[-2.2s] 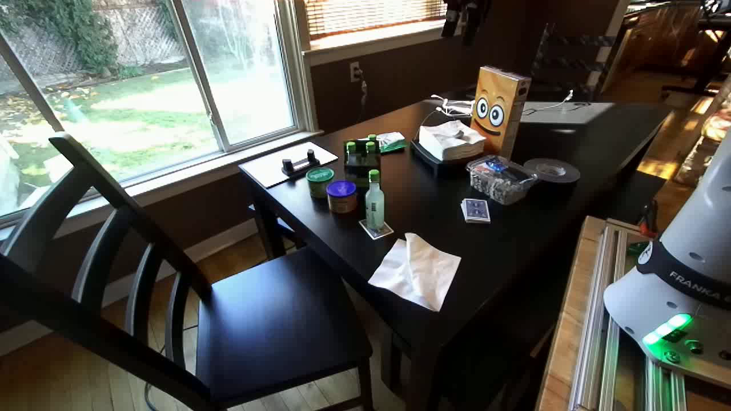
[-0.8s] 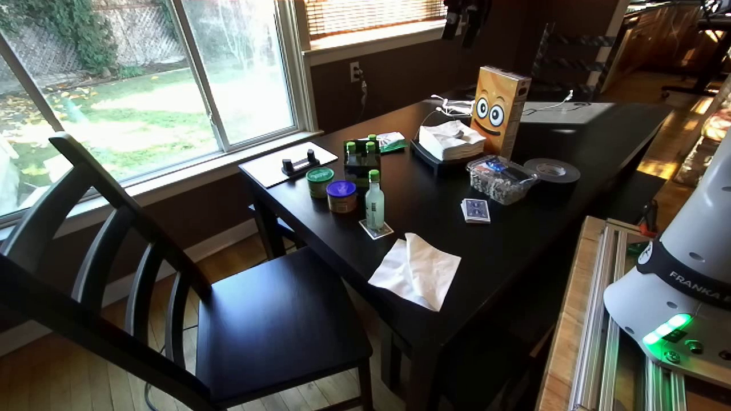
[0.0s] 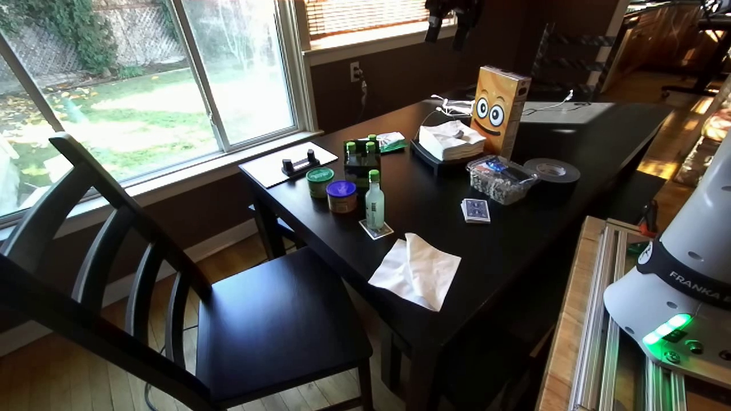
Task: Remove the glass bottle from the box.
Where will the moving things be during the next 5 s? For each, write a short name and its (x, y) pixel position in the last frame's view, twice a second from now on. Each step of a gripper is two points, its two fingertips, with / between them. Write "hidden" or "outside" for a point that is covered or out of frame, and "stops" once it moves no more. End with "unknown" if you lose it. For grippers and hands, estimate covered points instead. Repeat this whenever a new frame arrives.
gripper: (456, 51)/(433, 44) (419, 54)/(385, 46) (395, 69)/(360, 62) (424, 77)/(390, 75) (424, 90)/(390, 93) (420, 106)/(385, 110) (405, 134)/(372, 138) (393, 138)/(361, 140) (388, 141)/(360, 141) (381, 146)/(363, 147) (378, 151)/(365, 151)

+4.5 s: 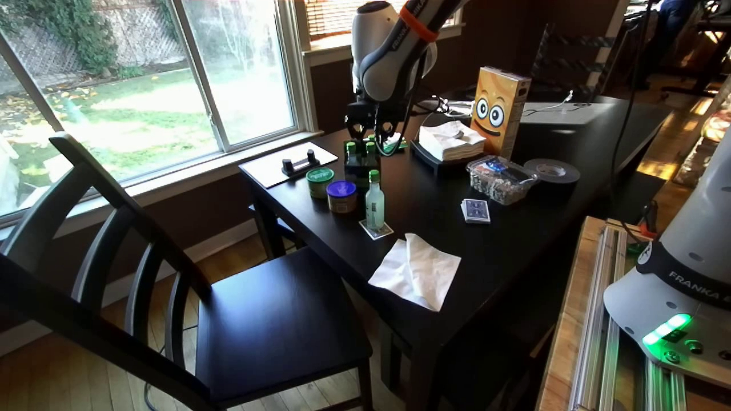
small glass bottle with green cap: (371, 170) (371, 170) (371, 163) (383, 134) (402, 120) (412, 118) (420, 119) (439, 129) (445, 143) (448, 148) (450, 151)
gripper: (381, 146)/(363, 147) (377, 151)/(366, 152) (374, 146)/(365, 146) (383, 110)/(373, 111) (407, 90)/(397, 91) (408, 93)/(398, 93) (423, 92)/(413, 93) (442, 108)/(432, 109) (447, 122)/(438, 123) (451, 127)/(442, 127) (453, 129)/(444, 130)

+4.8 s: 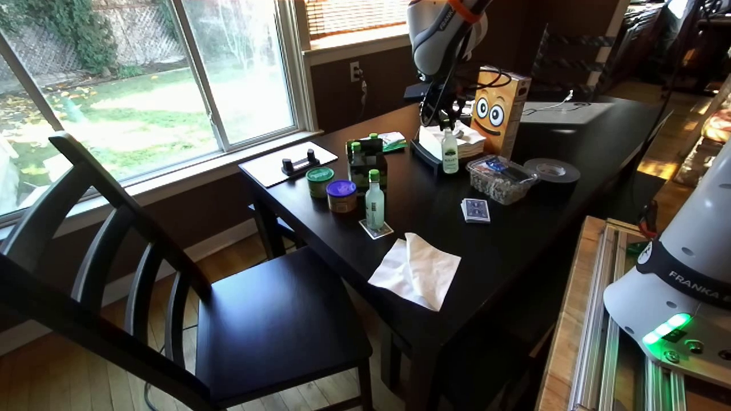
small glass bottle with green cap: (449, 150) (451, 152) (453, 155) (452, 156) (450, 154) (455, 152) (458, 151) (461, 151) stops
gripper: (452, 128)/(443, 129) (453, 129)/(444, 130) (455, 134)/(447, 135) (456, 137)/(447, 137) (454, 135)/(446, 135) (460, 133)/(452, 133) (464, 132)/(456, 131) (467, 131)/(459, 130) (475, 138)/(456, 138) (479, 136)/(452, 137) (478, 127)/(451, 128)

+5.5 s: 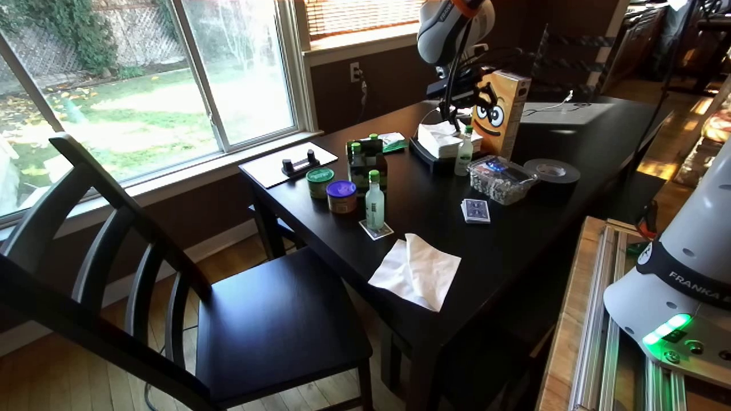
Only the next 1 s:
gripper: (490, 120)/(460, 129) (499, 116)/(469, 133) (505, 109)/(477, 129)

